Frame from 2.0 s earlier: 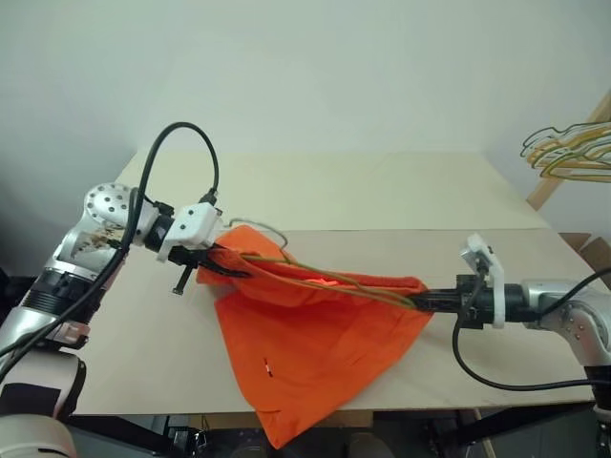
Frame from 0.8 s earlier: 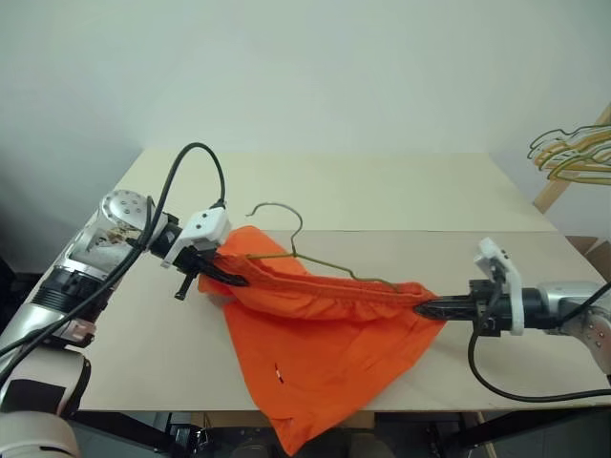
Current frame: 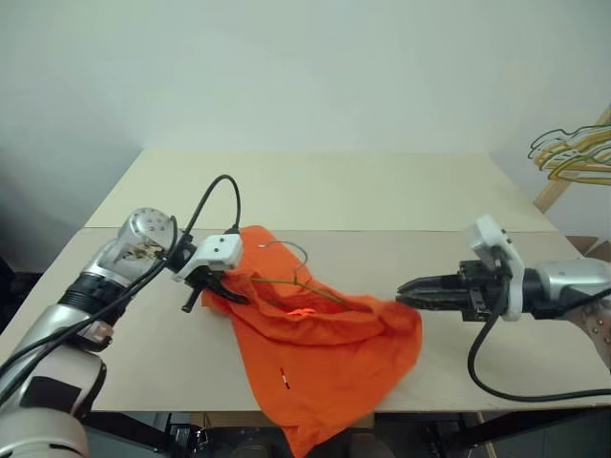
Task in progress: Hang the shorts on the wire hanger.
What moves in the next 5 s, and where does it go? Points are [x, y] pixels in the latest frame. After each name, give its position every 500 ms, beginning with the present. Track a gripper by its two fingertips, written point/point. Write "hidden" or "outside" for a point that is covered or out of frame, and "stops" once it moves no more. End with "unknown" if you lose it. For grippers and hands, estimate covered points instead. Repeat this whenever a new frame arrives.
orange shorts: [311, 343] [311, 342] [315, 341] [320, 339] [330, 337] [348, 334] [363, 331] [371, 330] [374, 330] stops
green wire hanger: [296, 289] [299, 280] [304, 277] [307, 271] [327, 268] [342, 263] [353, 258] [359, 257] stops
left gripper: [249, 302]/[248, 292] [254, 288]/[252, 280] [259, 285]/[256, 277] [260, 282]/[258, 274] [238, 284]/[250, 241] [238, 279]/[246, 249] [249, 272]/[250, 261] [248, 267]/[246, 260] [246, 267]/[244, 253] [241, 274]/[242, 249] [291, 267]/[303, 223]
right gripper: [395, 300]/[397, 289] [390, 267]/[399, 229] [293, 282]/[304, 254] [292, 272]/[296, 264] [311, 268]/[314, 262] [327, 265]/[329, 259] [337, 260]/[340, 255] [346, 260]/[349, 254] [351, 263]/[354, 257] stops

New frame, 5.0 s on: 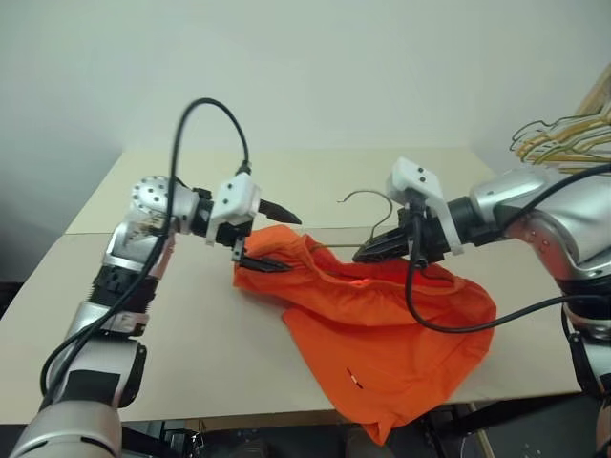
orange shorts: [378, 329] [379, 326] [378, 324] [373, 324] [372, 325] [372, 324] [372, 324] [404, 313] [458, 296] [527, 285] [573, 304]
green wire hanger: [363, 258] [361, 252] [361, 252] [350, 252] [351, 249] [354, 245] [357, 241] [426, 244] [531, 248] hidden hidden
left gripper: [291, 267]/[303, 223] [300, 272]/[301, 255] [305, 262]/[304, 255] [296, 264]/[295, 256] [297, 265]/[296, 249] [298, 268]/[299, 239] [299, 271]/[301, 229] [326, 239]/[321, 193] [372, 193]/[348, 157] [396, 165]/[360, 136] [386, 168]/[350, 140]
right gripper: [352, 260]/[355, 255] [351, 254]/[354, 248] [350, 253]/[353, 247] [421, 282]/[429, 245] [435, 306]/[440, 269] [432, 307]/[436, 284] [428, 308]/[432, 299] [464, 318]/[467, 311] [519, 321]/[523, 315] [572, 314]/[577, 308] outside

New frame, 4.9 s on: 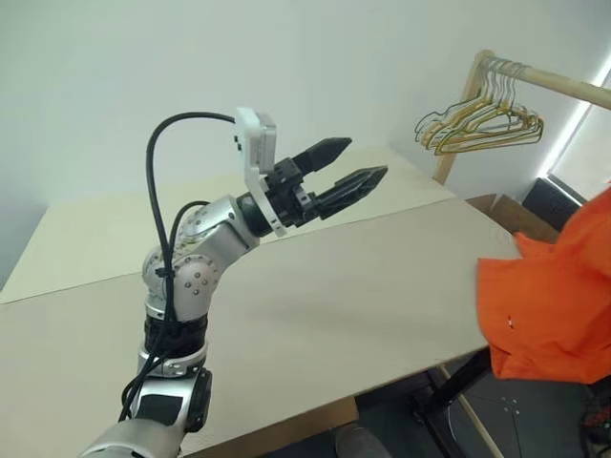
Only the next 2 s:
orange shorts: [573, 301] [576, 319] [579, 339] [579, 340] hidden
left gripper: [388, 168]/[352, 139] [379, 169]/[341, 140] [359, 178]/[322, 149] [340, 177]/[303, 147] [282, 244]/[248, 209]

